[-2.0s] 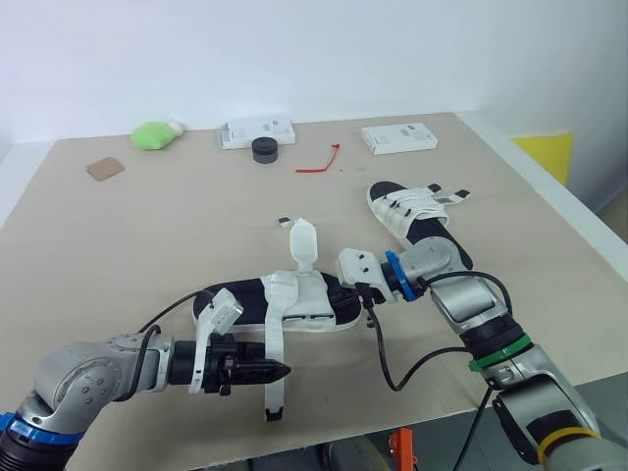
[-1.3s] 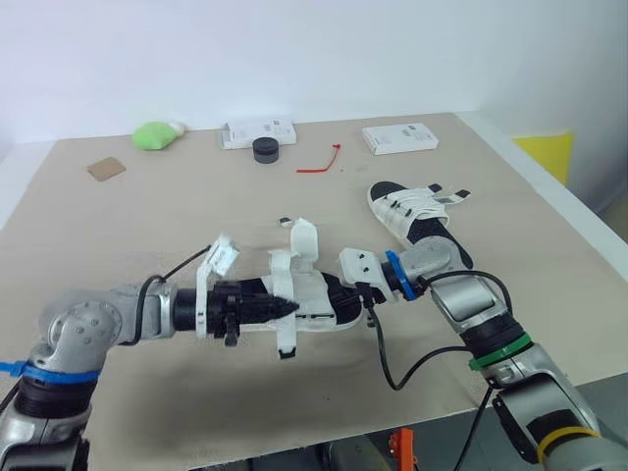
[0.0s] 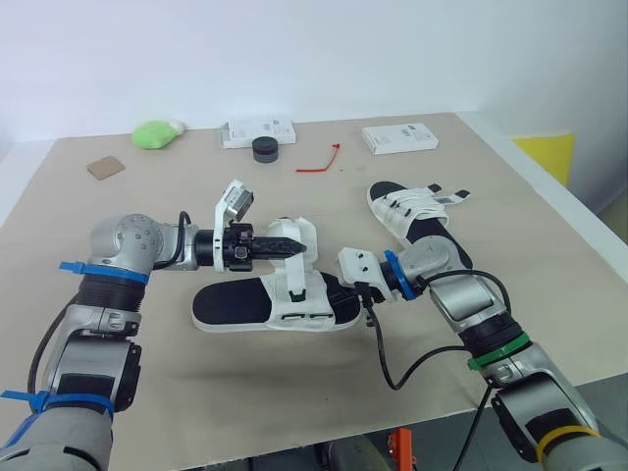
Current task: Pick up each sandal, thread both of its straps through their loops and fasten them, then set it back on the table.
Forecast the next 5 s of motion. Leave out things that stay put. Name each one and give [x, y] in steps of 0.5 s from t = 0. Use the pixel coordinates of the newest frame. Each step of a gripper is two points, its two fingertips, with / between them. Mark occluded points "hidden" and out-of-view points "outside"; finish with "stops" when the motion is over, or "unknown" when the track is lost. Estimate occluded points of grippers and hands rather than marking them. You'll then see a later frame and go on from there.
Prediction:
left gripper: [306, 248]/[302, 250] [304, 261]/[300, 262] [305, 264]/[301, 266] [306, 264]/[302, 266] [305, 266]/[301, 267] [304, 266]/[300, 268] [303, 266]/[299, 268] [302, 266]/[298, 268] [301, 275]/[297, 276] [305, 291]/[301, 292] [303, 317]/[299, 316]

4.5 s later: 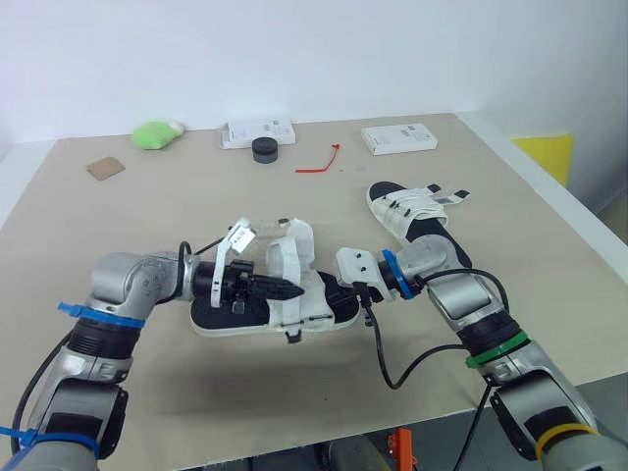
left gripper: [305, 291]/[301, 292] [303, 317]/[299, 316] [302, 328]/[298, 327] [283, 338]/[281, 325] [263, 351]/[263, 322] [284, 368]/[278, 333] [302, 366]/[291, 338] [304, 351]/[296, 339] [302, 327]/[298, 327] [312, 271]/[306, 277] [314, 253]/[299, 273]

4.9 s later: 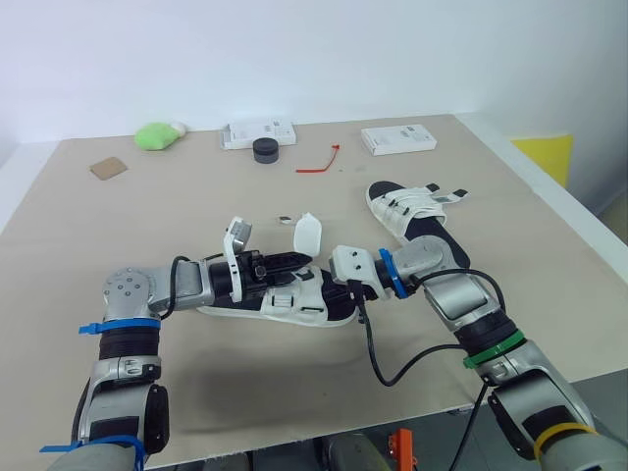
left gripper: [313, 258]/[297, 278] [319, 235]/[308, 255] [312, 229]/[301, 248] [304, 224]/[293, 241] [302, 232]/[290, 247] [299, 240]/[286, 253] [296, 253]/[283, 262] [290, 287]/[284, 288] [274, 268]/[269, 276] [289, 290]/[285, 293] [286, 304]/[282, 304]

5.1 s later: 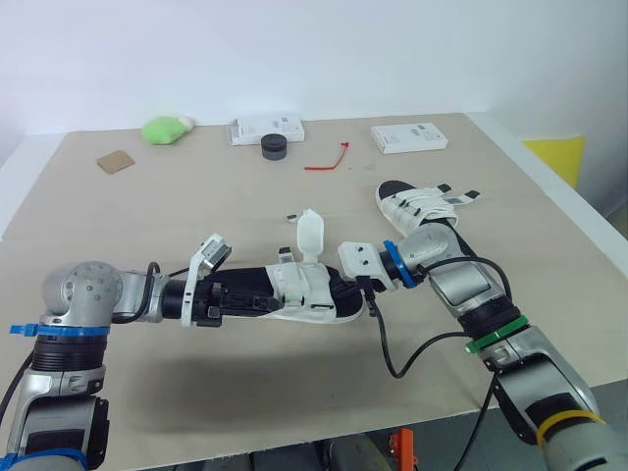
black and white sandal: [283, 291] [283, 293] [283, 295] [283, 296] [284, 296] [284, 296] [284, 296] [282, 301] [280, 306] stops
left gripper: [284, 305]/[280, 305] [289, 268]/[283, 276] [294, 231]/[287, 246] [301, 212]/[292, 232] [307, 215]/[297, 233] [310, 210]/[302, 223] [313, 205]/[306, 213] [316, 245]/[309, 239] [320, 285]/[313, 265] [323, 325]/[316, 291] [286, 336]/[291, 298]

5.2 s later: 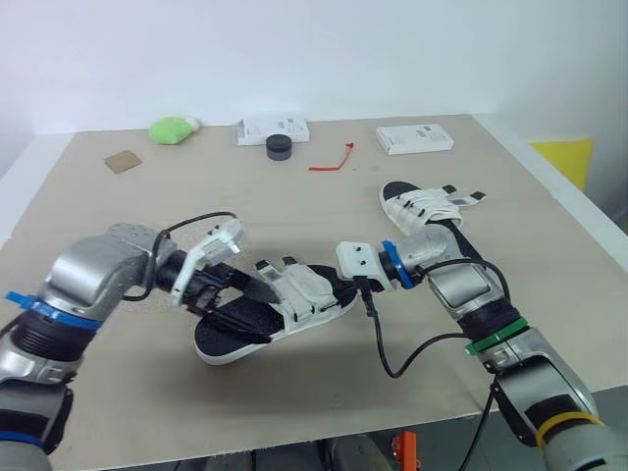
left gripper: [272, 340]/[282, 301] [285, 235]/[274, 242] [302, 247]/[286, 261] [307, 250]/[290, 265] [314, 254]/[296, 268] [322, 266]/[311, 271] [330, 278]/[327, 274] [338, 333]/[338, 327] [349, 344]/[352, 339] [317, 372]/[324, 352] [284, 400]/[295, 364]

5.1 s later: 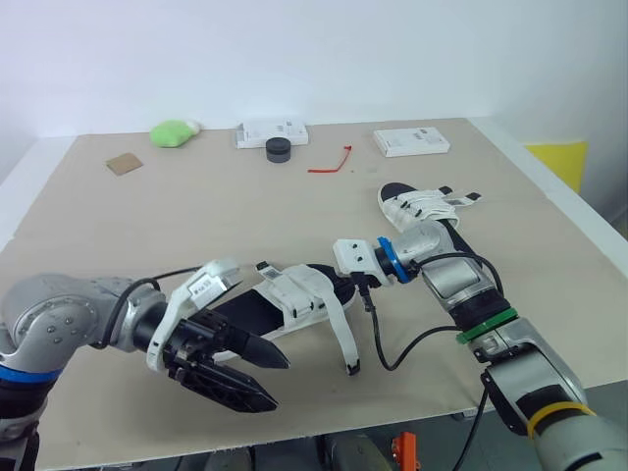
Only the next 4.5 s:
black and white sandal: [277, 309] [277, 304] [277, 299] [281, 293] stops
left gripper: [278, 405]/[289, 366] [270, 387]/[274, 349] [262, 369]/[258, 332] [290, 339]/[283, 310] [313, 351]/[300, 328] [334, 355]/[316, 336] [343, 346]/[330, 335] [336, 323]/[332, 323] [339, 274]/[335, 275] [330, 265]/[326, 266]

